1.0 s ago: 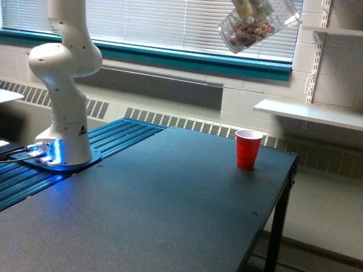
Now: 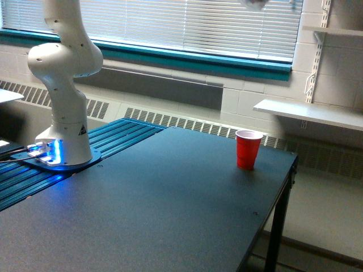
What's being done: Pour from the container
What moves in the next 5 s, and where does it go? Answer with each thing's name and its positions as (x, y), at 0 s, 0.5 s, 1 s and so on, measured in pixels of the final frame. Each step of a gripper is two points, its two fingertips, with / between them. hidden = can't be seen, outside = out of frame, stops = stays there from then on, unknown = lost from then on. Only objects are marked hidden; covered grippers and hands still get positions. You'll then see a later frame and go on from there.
clear plastic jar: (256, 0) (264, 21) (271, 43) (273, 60) (265, 72) (258, 84) (252, 92) (248, 97) (244, 101) (242, 104) (240, 105)
small colorful pieces: (255, 2) (261, 25) (268, 48) (269, 67) (262, 77) (254, 88) (248, 96) (244, 100) (240, 103) (240, 110) (246, 125)
gripper: outside (276, 34)/(278, 31) (279, 50)/(281, 47) (272, 70)/(273, 68) (265, 77)/(266, 75) (257, 85)/(258, 83) (247, 96)/(248, 95) (240, 100)/(242, 99) (240, 103)/(241, 101) stops

